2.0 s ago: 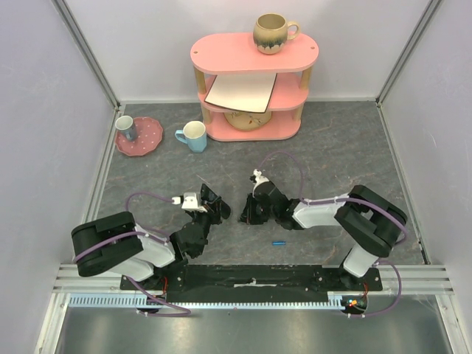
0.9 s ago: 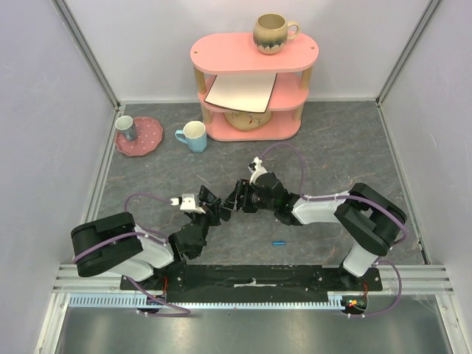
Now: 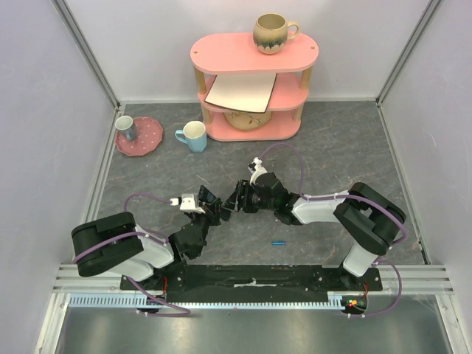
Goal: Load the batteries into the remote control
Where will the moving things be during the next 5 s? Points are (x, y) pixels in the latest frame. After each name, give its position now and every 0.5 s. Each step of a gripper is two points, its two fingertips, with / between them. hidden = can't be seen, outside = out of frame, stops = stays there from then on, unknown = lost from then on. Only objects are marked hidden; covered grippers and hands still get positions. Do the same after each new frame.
robot's right gripper: (223, 206)/(233, 206) (223, 206)/(231, 206) (221, 204)/(225, 205) (221, 204)/(221, 204) (221, 204)/(221, 204) (222, 204)/(222, 204) (235, 217)/(235, 217) (237, 219)/(246, 219) (228, 214)/(239, 215) (226, 206)/(237, 207) (226, 206)/(237, 207)

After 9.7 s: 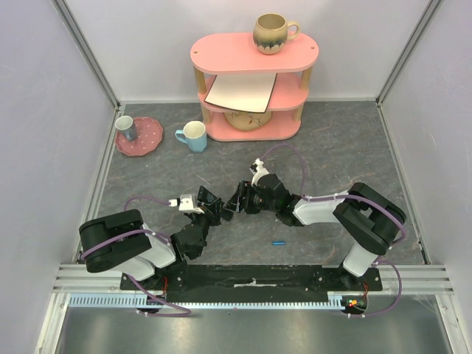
robot's right gripper: (225, 207)/(235, 207) (224, 206)/(232, 206) (224, 206)/(231, 206) (224, 206)/(231, 206) (225, 206)/(231, 206) (225, 206)/(232, 207) (232, 213)/(242, 214) (224, 205)/(234, 205) stops

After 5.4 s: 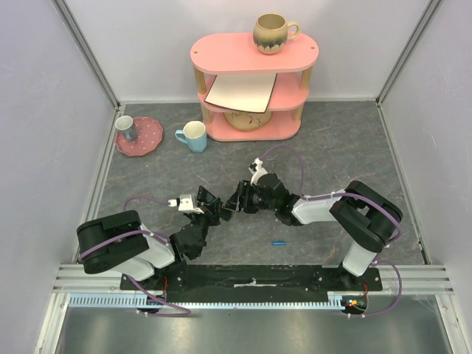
robot's right gripper: (224, 206)/(232, 206) (223, 206)/(230, 206) (223, 206)/(229, 206) (224, 206)/(230, 206) (230, 212)/(237, 213) (227, 205)/(236, 204) (228, 206)/(230, 206) (222, 204)/(222, 204) stops

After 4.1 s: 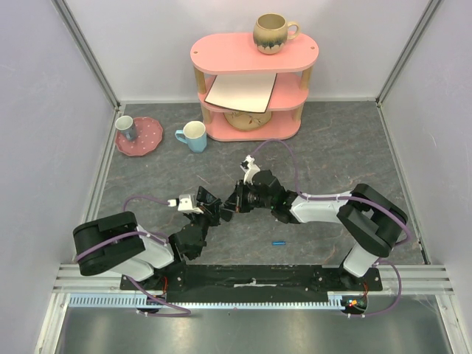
robot's right gripper: (222, 206)/(222, 206) (223, 210)/(223, 210) (222, 207)/(222, 207) (223, 206)/(223, 206) (222, 206)/(222, 206) (221, 205)/(221, 205) (221, 205)/(221, 205) (234, 219)/(234, 219) (231, 207)/(231, 207) (221, 202)/(221, 202) (220, 204)/(220, 204)

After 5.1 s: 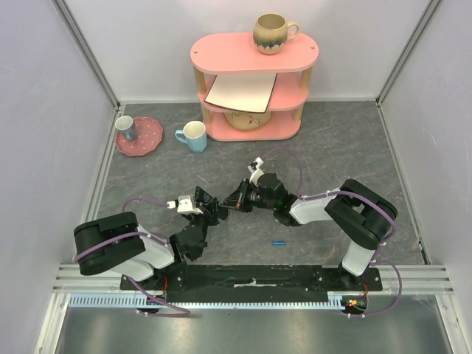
robot's right gripper: (220, 204)/(220, 204) (220, 206)/(220, 206) (220, 206)/(220, 206) (217, 205)/(217, 205) (218, 205)/(218, 205) (227, 216)/(227, 216) (238, 219)/(238, 219) (236, 215)/(252, 213) (227, 207)/(242, 209) (225, 204)/(239, 206) (226, 204)/(239, 206)

